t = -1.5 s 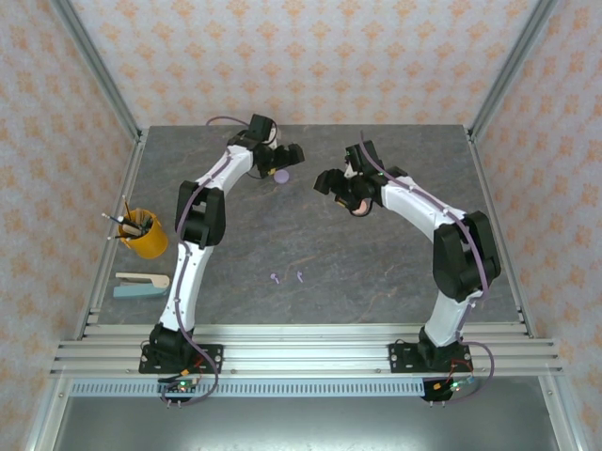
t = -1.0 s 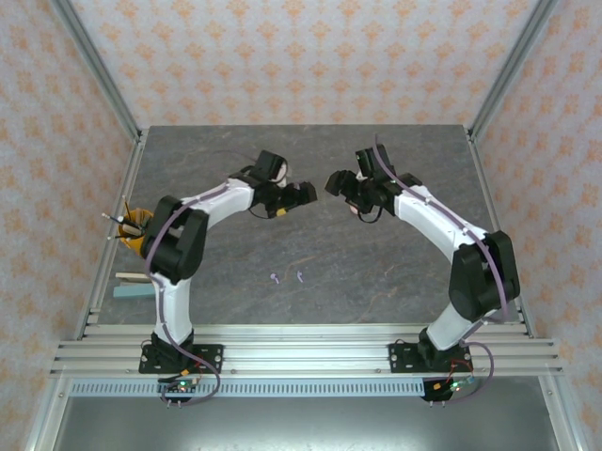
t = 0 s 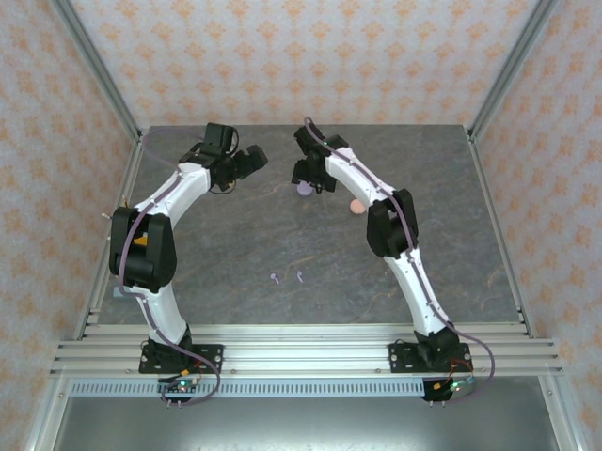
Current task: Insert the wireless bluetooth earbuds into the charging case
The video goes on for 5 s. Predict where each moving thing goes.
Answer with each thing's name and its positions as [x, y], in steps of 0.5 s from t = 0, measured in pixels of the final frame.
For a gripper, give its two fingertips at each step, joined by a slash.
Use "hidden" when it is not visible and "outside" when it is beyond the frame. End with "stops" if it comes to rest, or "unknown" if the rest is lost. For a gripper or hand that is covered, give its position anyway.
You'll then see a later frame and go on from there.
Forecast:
round purple charging case: [305, 189] [304, 189] [304, 190] [309, 205] [315, 228] [314, 232] [316, 233] [318, 234] [316, 232] [311, 230] [311, 229]
robot's left gripper: [236, 178]/[261, 161] [234, 179]/[259, 163] [234, 183]/[259, 167] [234, 186]/[259, 169] [235, 190]/[260, 173] stops
robot's right gripper: [300, 182]/[323, 187] [295, 187]/[317, 190] [294, 188]/[313, 189] [302, 195]/[315, 196] [309, 229]/[322, 231] [306, 229]/[324, 234] [307, 232]/[325, 236] [312, 228]/[330, 232] [309, 231]/[327, 238] [305, 227]/[319, 233] [304, 229]/[321, 228]

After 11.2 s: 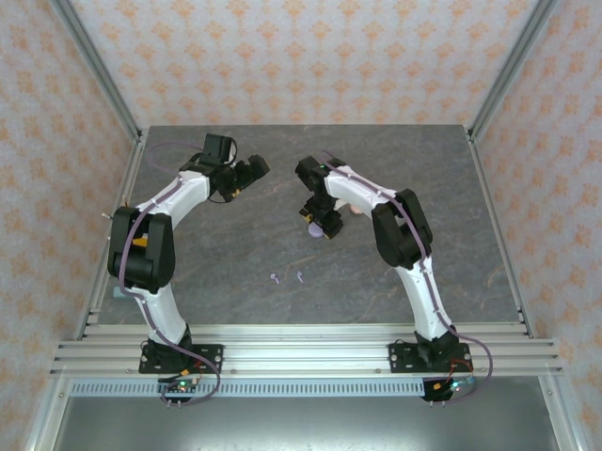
robot's left gripper: [241, 189]/[264, 171] [241, 189]/[265, 171] [241, 189]/[265, 171] [241, 189]/[265, 172] [242, 201]/[266, 184] [261, 209]/[284, 195] [263, 208]/[286, 195] [256, 205]/[279, 191] [251, 205]/[274, 190] [250, 193]/[273, 178] [247, 192]/[269, 176]
robot's right gripper: [312, 222]/[327, 235] [312, 225]/[326, 236] [312, 225]/[326, 236] [312, 226]/[323, 234] [317, 222]/[327, 231] [319, 217]/[327, 225] [319, 214]/[333, 228] [308, 212]/[330, 218] [305, 218]/[326, 222] [296, 236]/[318, 241] [299, 215]/[322, 218]

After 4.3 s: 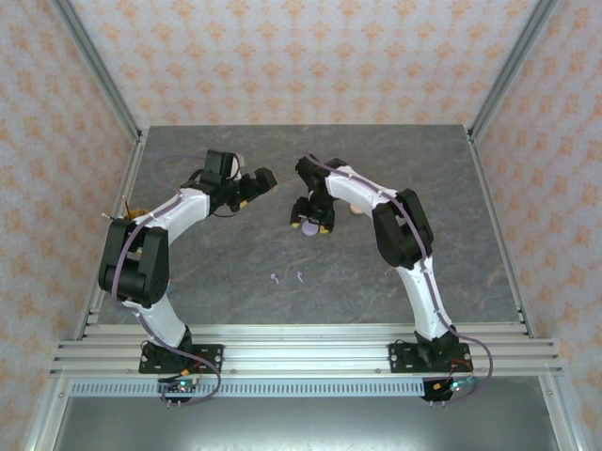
robot's left gripper: [250, 198]/[273, 183] [247, 193]/[270, 178] [246, 193]/[269, 177] [248, 194]/[270, 178] [250, 196]/[271, 179] [250, 196]/[271, 179] [250, 195]/[271, 179] [251, 196]/[272, 179] [252, 212]/[273, 195] [260, 211]/[281, 196] [256, 201]/[278, 185]
robot's right gripper: [297, 227]/[318, 231] [300, 221]/[323, 222] [304, 225]/[325, 236] [299, 213]/[316, 229] [300, 219]/[316, 234] [301, 223]/[316, 237] [303, 225]/[315, 236] [306, 225]/[317, 233] [313, 209]/[321, 216] [311, 201]/[326, 215] [306, 195]/[320, 209]

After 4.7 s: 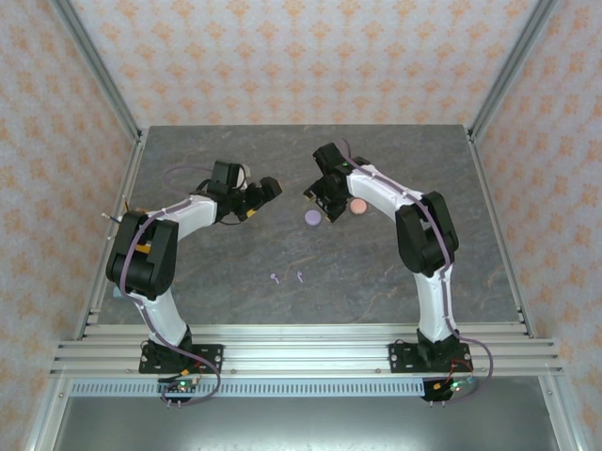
robot's left gripper: [258, 207]/[279, 192] [256, 199]/[278, 183] [256, 200]/[277, 183] [250, 194]/[271, 177] stops
robot's right gripper: [311, 201]/[326, 215] [306, 200]/[321, 212] [300, 217]/[316, 228] [302, 199]/[325, 202] [303, 220]/[323, 212] [302, 222]/[321, 212] [302, 225]/[319, 216] [303, 224]/[316, 218] [307, 227]/[321, 229] [305, 230]/[325, 230] [304, 233]/[323, 229]

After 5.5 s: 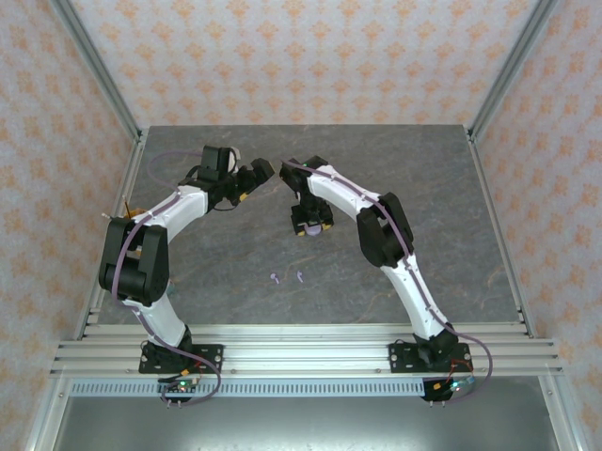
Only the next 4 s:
round purple charging case: [313, 228] [314, 230] [314, 228] [316, 211] [318, 196] [315, 192] stops
robot's left gripper: [250, 190]/[271, 173] [250, 190]/[271, 173] [250, 190]/[271, 173] [257, 197]/[277, 180] [281, 210]/[300, 197] [295, 208]/[309, 198] [301, 202]/[312, 193] [306, 199]/[315, 191] [310, 197]/[317, 191]
robot's right gripper: [305, 234]/[323, 229] [306, 233]/[321, 229] [309, 229]/[322, 231] [316, 206]/[326, 214] [315, 193]/[324, 203] [312, 189]/[319, 199] stops

